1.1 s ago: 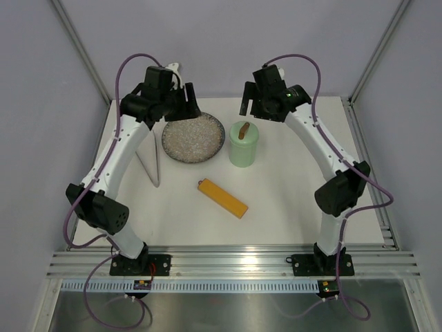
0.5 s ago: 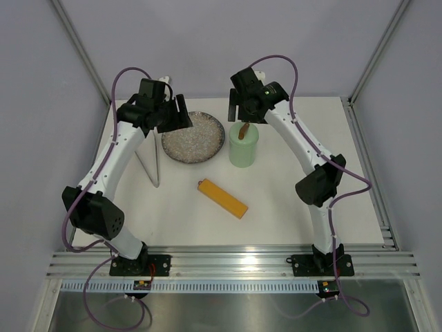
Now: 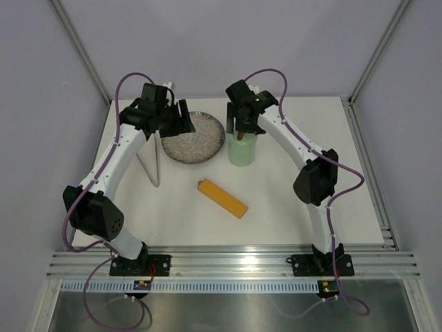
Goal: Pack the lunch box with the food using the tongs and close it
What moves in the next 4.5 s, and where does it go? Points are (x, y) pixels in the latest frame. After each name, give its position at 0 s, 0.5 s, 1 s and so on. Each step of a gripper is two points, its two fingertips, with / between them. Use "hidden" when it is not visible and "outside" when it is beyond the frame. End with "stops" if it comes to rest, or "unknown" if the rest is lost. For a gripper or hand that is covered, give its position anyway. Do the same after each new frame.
robot's left gripper: (179, 133)/(194, 129) (179, 135)/(194, 132) (180, 139)/(195, 136) (180, 139)/(195, 136) (180, 141)/(195, 137) (182, 142)/(196, 139) (182, 143)/(197, 139) (183, 144)/(198, 141) (167, 139)/(185, 137) (155, 159)/(180, 157)
robot's right gripper: (234, 133)/(255, 133) (231, 114)/(254, 115) (230, 125)/(251, 125) (232, 117)/(252, 118) (235, 127)/(254, 128) (236, 120)/(256, 120) (235, 124)/(255, 125) (239, 117)/(262, 118) (287, 143)/(313, 149) (298, 175)/(323, 185)

